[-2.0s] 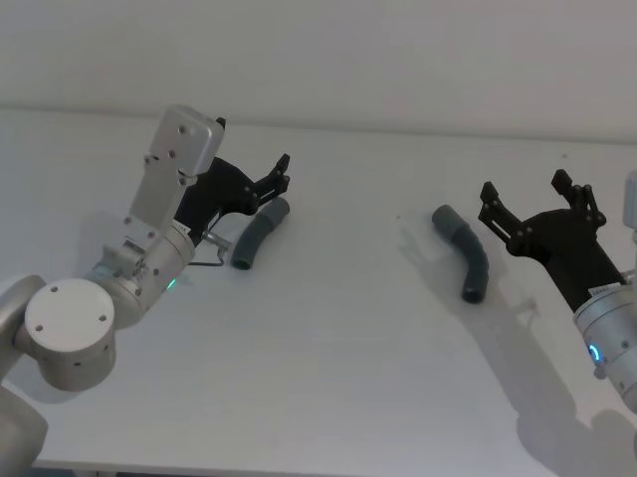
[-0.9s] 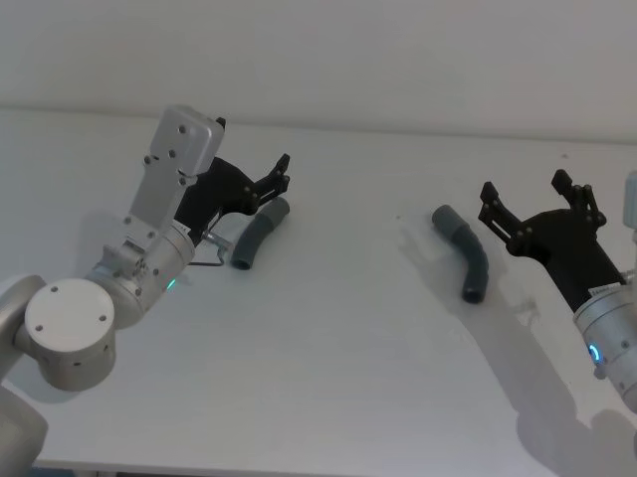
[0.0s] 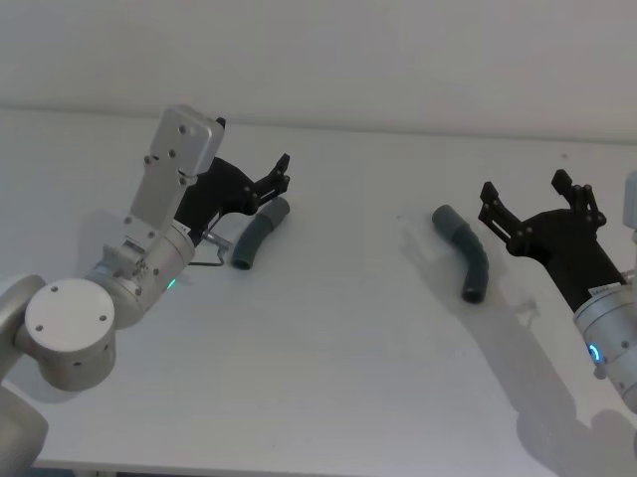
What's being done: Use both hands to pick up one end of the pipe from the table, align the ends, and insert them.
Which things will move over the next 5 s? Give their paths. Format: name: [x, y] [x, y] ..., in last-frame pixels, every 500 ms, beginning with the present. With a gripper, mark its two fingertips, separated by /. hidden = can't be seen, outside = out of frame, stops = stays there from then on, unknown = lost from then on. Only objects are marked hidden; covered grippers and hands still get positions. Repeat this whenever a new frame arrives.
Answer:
robot's left gripper: [225, 122]/[286, 159] [231, 133]/[290, 172] [237, 163]/[291, 205] [231, 173]/[284, 211] [227, 191]/[283, 219] [228, 208]/[285, 231] [239, 209]/[295, 231] [246, 211]/[302, 232] [251, 212]/[306, 232] [256, 214]/[305, 233] [262, 216]/[304, 232]
robot's right gripper: [486, 185]/[556, 171] [470, 195]/[536, 178] [439, 213]/[502, 192] [431, 217]/[493, 194] stops

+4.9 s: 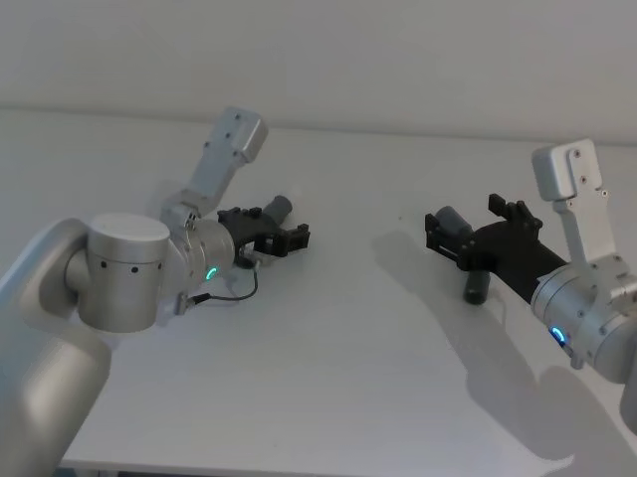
gray hose with white connector: [265, 227] [266, 227] [269, 228] [271, 229] [272, 229] [273, 229] [273, 229] [273, 229] [273, 229] [273, 228] [277, 210]
gray hose with socket end: [469, 251] [469, 251] [468, 251] [468, 251] [468, 251] [468, 251] [468, 251] [468, 251] [465, 252] [464, 251] [468, 236]
robot's left gripper: [261, 216]/[304, 232] [264, 217]/[303, 232] [268, 218]/[301, 232] [270, 220]/[298, 231] [272, 221]/[295, 230] [274, 221]/[294, 229] [274, 221]/[294, 229] [274, 221]/[294, 229] [274, 221]/[294, 229] [274, 221]/[294, 229] [277, 207]/[297, 216]
robot's right gripper: [428, 219]/[489, 196] [428, 219]/[490, 196] [431, 222]/[492, 199] [452, 230]/[514, 217] [458, 234]/[519, 228] [451, 238]/[511, 233] [447, 246]/[506, 241] [443, 246]/[494, 242] [455, 245]/[479, 243] [461, 245]/[472, 244] [462, 233]/[473, 232]

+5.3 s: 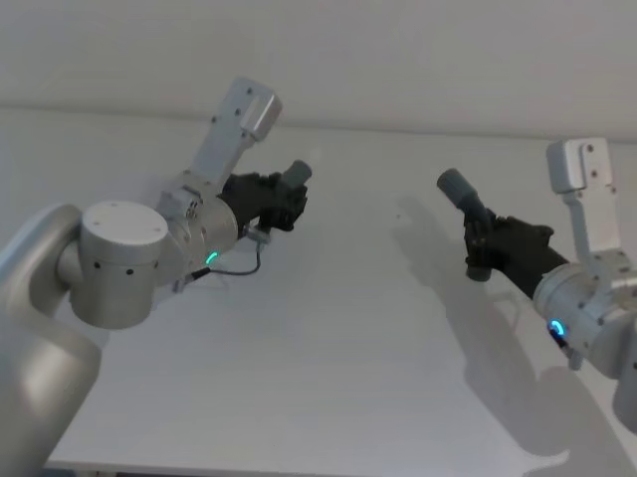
gray hose with white connector: [281, 192] [295, 157] [306, 153] [316, 168] [321, 185] [324, 199] [321, 213] [318, 226] [316, 238] [317, 243] [320, 244]
gray hose with socket end: [472, 221] [482, 205] [476, 214] [467, 237] [466, 273] [471, 311] [472, 311] [474, 311] [474, 307] [471, 289] [469, 277]
robot's left gripper: [280, 181]/[301, 192] [296, 141]/[316, 158] [309, 136]/[324, 158] [321, 153]/[332, 178] [330, 175]/[337, 202] [333, 184]/[338, 212] [337, 197]/[340, 225] [332, 217]/[333, 246] [326, 225]/[328, 254] [328, 229]/[329, 258] [330, 230]/[332, 259]
robot's right gripper: [468, 215]/[480, 213] [479, 198]/[491, 193] [471, 209]/[481, 201] [460, 236]/[468, 225] [457, 273]/[461, 259] [464, 312]/[464, 297] [472, 326]/[471, 310] [474, 328]/[472, 312] [469, 310]/[468, 295] [467, 291]/[467, 276] [464, 279]/[465, 265]

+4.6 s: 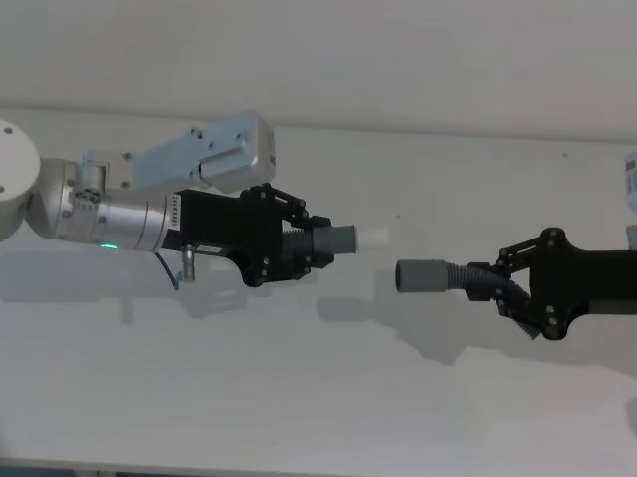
gray hose with white connector: [317, 243] [320, 244] [321, 242] [322, 240] [324, 239] [327, 242] [332, 244] [336, 244] [340, 243] stops
gray hose with socket end: [471, 286] [469, 275] [470, 268] [471, 262] [471, 257] [471, 255] [471, 255] [471, 251] stops
robot's left gripper: [328, 229]/[330, 258] [331, 230]/[332, 259] [330, 227]/[332, 256] [331, 223]/[333, 252] [335, 226]/[336, 254] [338, 228]/[339, 257] [344, 232]/[344, 260] [348, 232]/[348, 261] [356, 231]/[356, 260] stops
robot's right gripper: [466, 288]/[467, 274] [463, 277]/[465, 263] [464, 267]/[466, 254] [465, 261]/[467, 248] [465, 256]/[468, 244] [464, 255]/[467, 243] [464, 254]/[466, 241] [463, 251]/[465, 238] stops

